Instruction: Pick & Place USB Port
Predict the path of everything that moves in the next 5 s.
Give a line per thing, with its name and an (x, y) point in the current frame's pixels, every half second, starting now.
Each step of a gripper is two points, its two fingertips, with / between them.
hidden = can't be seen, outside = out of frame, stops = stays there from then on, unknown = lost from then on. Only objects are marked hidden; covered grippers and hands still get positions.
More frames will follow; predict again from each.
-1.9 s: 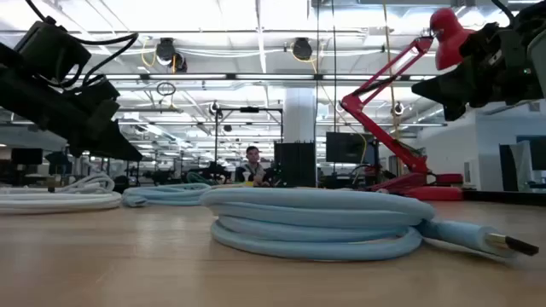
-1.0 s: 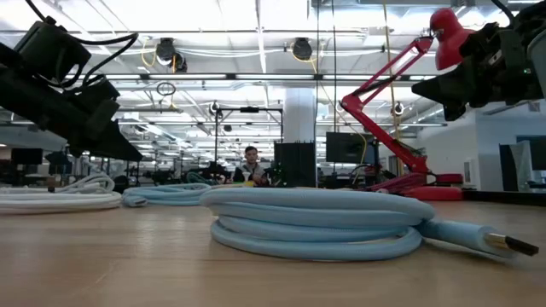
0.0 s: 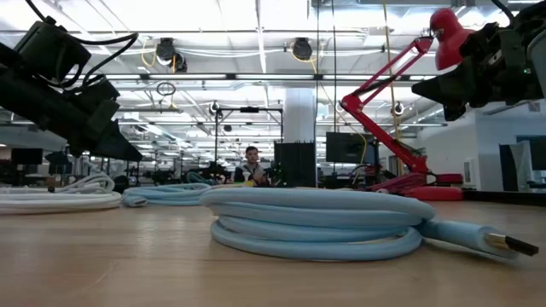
left gripper: (141, 159)/(142, 156) (142, 159)/(144, 156) (145, 154)/(147, 151) (147, 78)/(146, 74) outside outside outside (182, 127)/(194, 125) (177, 135)/(186, 133) (168, 149)/(174, 147) (160, 161)/(166, 161)
right gripper: (411, 90)/(411, 87) (415, 56)/(416, 53) (420, 43)/(421, 39) (426, 48)/(427, 46) (434, 42)/(434, 38) outside outside outside outside outside outside

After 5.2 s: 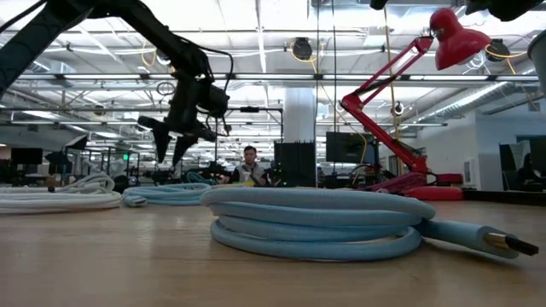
left gripper: (160, 163)/(173, 166) (182, 169)/(195, 169) (176, 174)/(188, 175) (171, 178)/(189, 180) (185, 169)/(202, 169) (190, 152)/(202, 151) (186, 136)/(189, 134) (195, 146)/(206, 146) (241, 143)/(250, 140) (166, 148)/(169, 148) (154, 153)/(156, 153)

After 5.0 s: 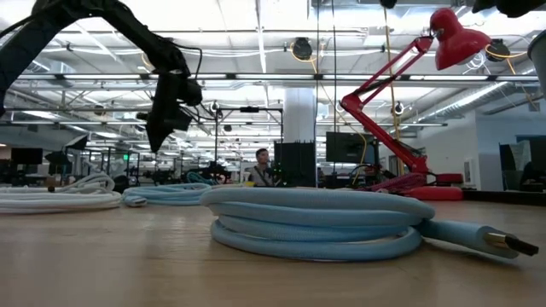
left gripper: (154, 153)/(156, 153) (158, 167)/(165, 169) (164, 174)/(178, 176) (170, 177)/(187, 179) (169, 182)/(188, 183) (166, 183)/(185, 185) (168, 184)/(183, 185) (172, 185)/(181, 185) (177, 182)/(182, 182) (186, 170)/(189, 170) (199, 127)/(201, 126)

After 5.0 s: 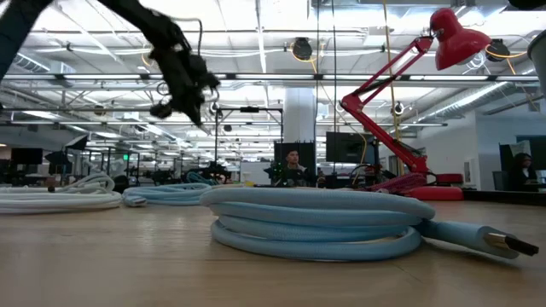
left gripper: (199, 127)/(201, 126) (183, 119)/(185, 118) (243, 137)/(247, 134) (274, 138)/(279, 134) (242, 135)/(247, 132) (195, 136)/(198, 134) (167, 150)/(169, 149) (163, 160)/(165, 160) (164, 169)/(167, 169) (170, 176)/(172, 176) (183, 176)/(186, 176)

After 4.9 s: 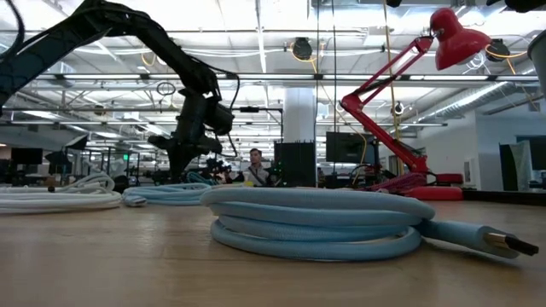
beige coiled USB cable: (236, 193) (236, 193) (236, 193) (236, 192) (246, 168) (270, 110) (298, 61) (328, 17) (282, 8) (240, 3) (220, 5)
left gripper: (174, 182)/(177, 182) (218, 153)/(222, 153) (227, 180)/(241, 180) (228, 193)/(238, 193) (248, 165)/(252, 164) (285, 92)/(289, 90) outside outside outside outside outside
right gripper: outside outside outside outside outside outside outside outside outside (338, 8)/(348, 0) (315, 31)/(321, 0)

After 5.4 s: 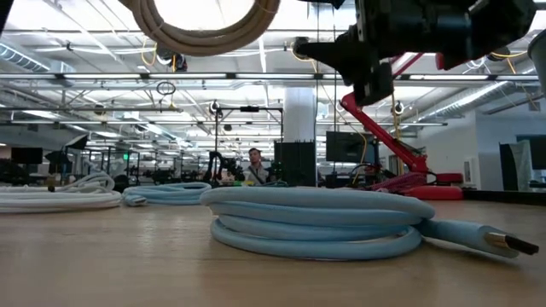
beige coiled USB cable: (205, 7) (238, 6) (254, 11) (259, 11) hidden hidden hidden hidden hidden hidden hidden

